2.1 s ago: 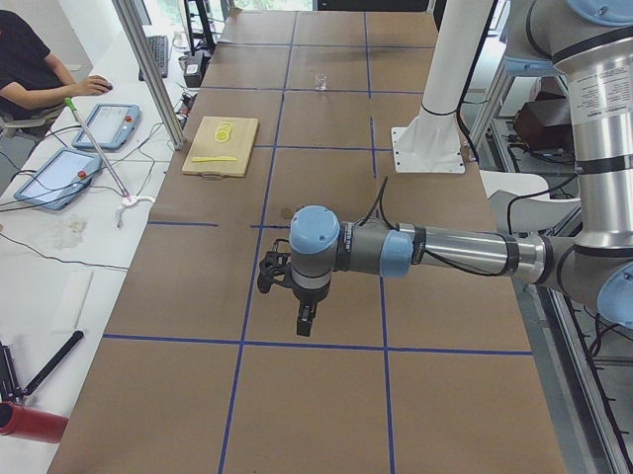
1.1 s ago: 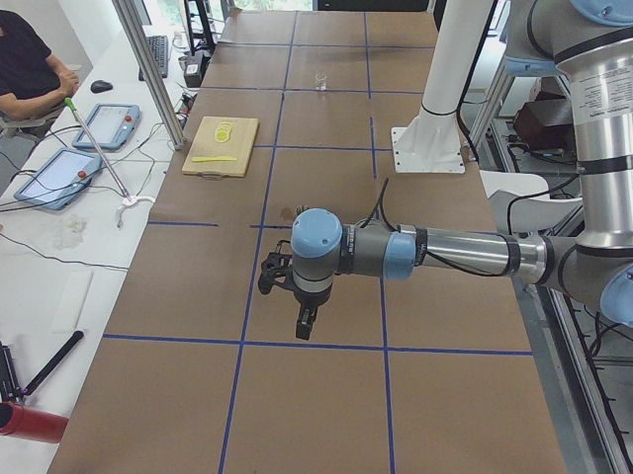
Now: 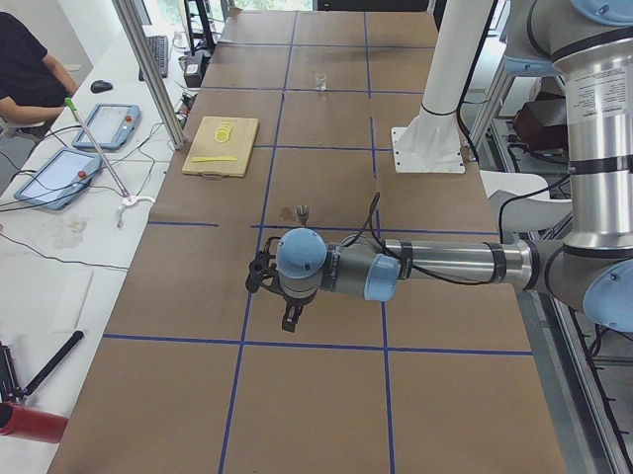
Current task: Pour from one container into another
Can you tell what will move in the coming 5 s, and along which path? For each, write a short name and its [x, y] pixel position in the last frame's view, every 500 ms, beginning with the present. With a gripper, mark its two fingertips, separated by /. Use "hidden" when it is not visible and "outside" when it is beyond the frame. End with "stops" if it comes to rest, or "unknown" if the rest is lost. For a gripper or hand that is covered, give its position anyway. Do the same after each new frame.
robot's left gripper: [294, 324]/[305, 290] [287, 283]/[297, 252] [297, 234]/[304, 207] [302, 216]/[308, 190] [303, 211]/[307, 187] [314, 214]/[318, 192] [317, 221]/[320, 199] [314, 227]/[316, 205] [312, 227]/[313, 205] [311, 230]/[312, 209] [310, 233]/[312, 213]

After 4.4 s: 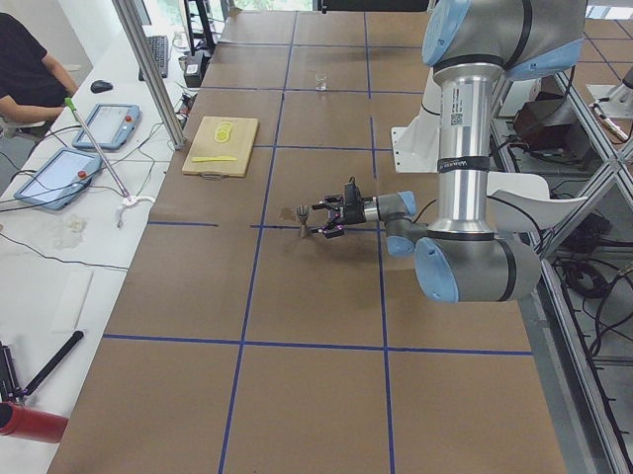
steel jigger: [303, 221] [303, 221] [303, 221] [303, 221] [303, 221] [303, 221] [303, 221] [302, 220] [301, 218] [301, 210] [302, 196]
robot's left gripper: [311, 230]/[312, 208] [311, 233]/[312, 213] [305, 234]/[306, 214] [302, 237]/[303, 218] [301, 234]/[302, 218] [300, 231]/[301, 220] [300, 231]/[301, 220] [300, 229]/[300, 222] [299, 226]/[299, 221] [298, 216]/[299, 211] [299, 203]/[300, 198]

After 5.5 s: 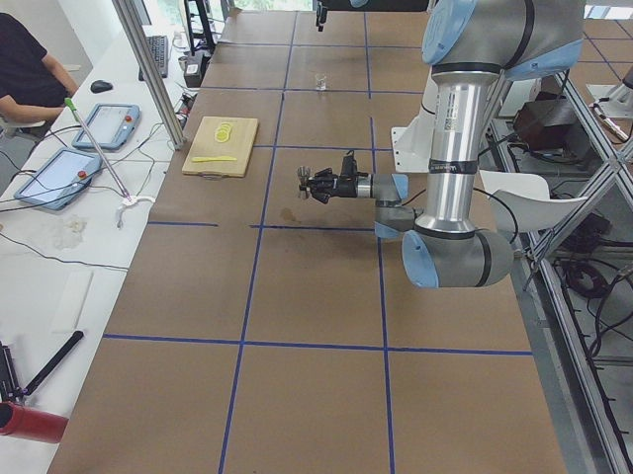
steel jigger: [304, 183] [305, 172] [306, 167] [308, 163] [311, 159] [314, 155] stops
robot's left gripper: [299, 188]/[300, 184] [300, 178]/[301, 173] [301, 172]/[302, 167] [304, 170]/[305, 166] [308, 165]/[311, 161] [309, 159]/[312, 156] stops
robot's right gripper: [318, 31]/[316, 27] [320, 53]/[318, 49] [320, 61]/[318, 56] [325, 72]/[323, 63] [331, 77]/[329, 67] [332, 78]/[331, 67] [329, 80]/[329, 70] [328, 84]/[328, 73] [328, 88]/[328, 77] [324, 89]/[324, 78] [319, 91]/[320, 79]

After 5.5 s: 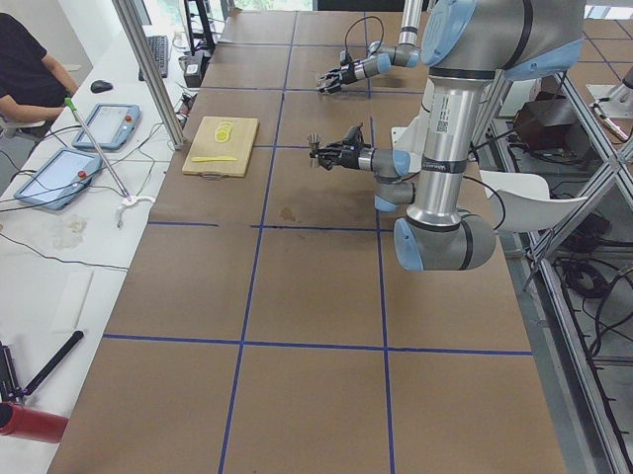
steel jigger: [315, 150] [315, 150] [315, 150] [315, 150] [315, 150] [316, 149] [318, 142] [321, 133] [323, 125] stops
small clear glass cup: [320, 82] [320, 82] [320, 82] [320, 82] [321, 82] [321, 83] [326, 84] [333, 86] [337, 83] [335, 75] [331, 73]
robot's left gripper: [310, 155]/[313, 151] [310, 155]/[313, 151] [310, 154]/[313, 151] [310, 154]/[313, 150] [311, 154]/[313, 150] [312, 155]/[315, 152] [315, 146]/[318, 143] [318, 136]/[321, 133] [320, 128]/[323, 126] stops
robot's right gripper: [317, 90]/[318, 79] [316, 90]/[317, 81] [315, 89]/[316, 81] [314, 88]/[315, 82] [313, 89]/[314, 83] [312, 90]/[312, 84] [318, 88]/[317, 82] [327, 90]/[325, 84] [332, 89]/[329, 83] [330, 77]/[326, 70] [324, 74]/[321, 67]

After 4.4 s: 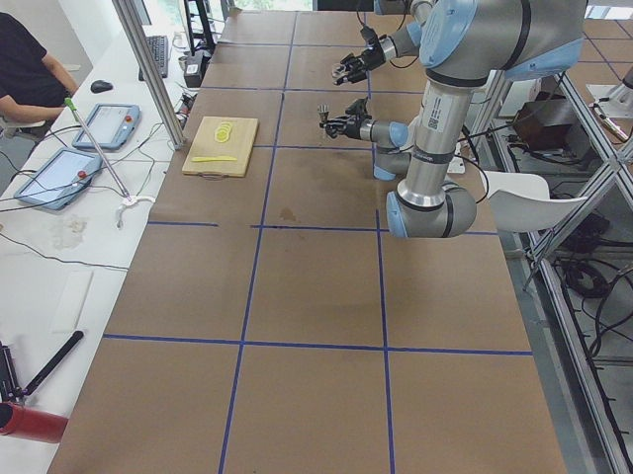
small clear glass cup: [336, 75] [332, 74] [327, 72] [326, 76] stops
robot's right gripper: [331, 78]/[327, 72] [326, 74]/[322, 67] [319, 76]/[316, 68] [318, 79]/[315, 70] [318, 84]/[315, 73] [319, 85]/[315, 74] [319, 86]/[314, 74] [318, 85]/[314, 73] stops

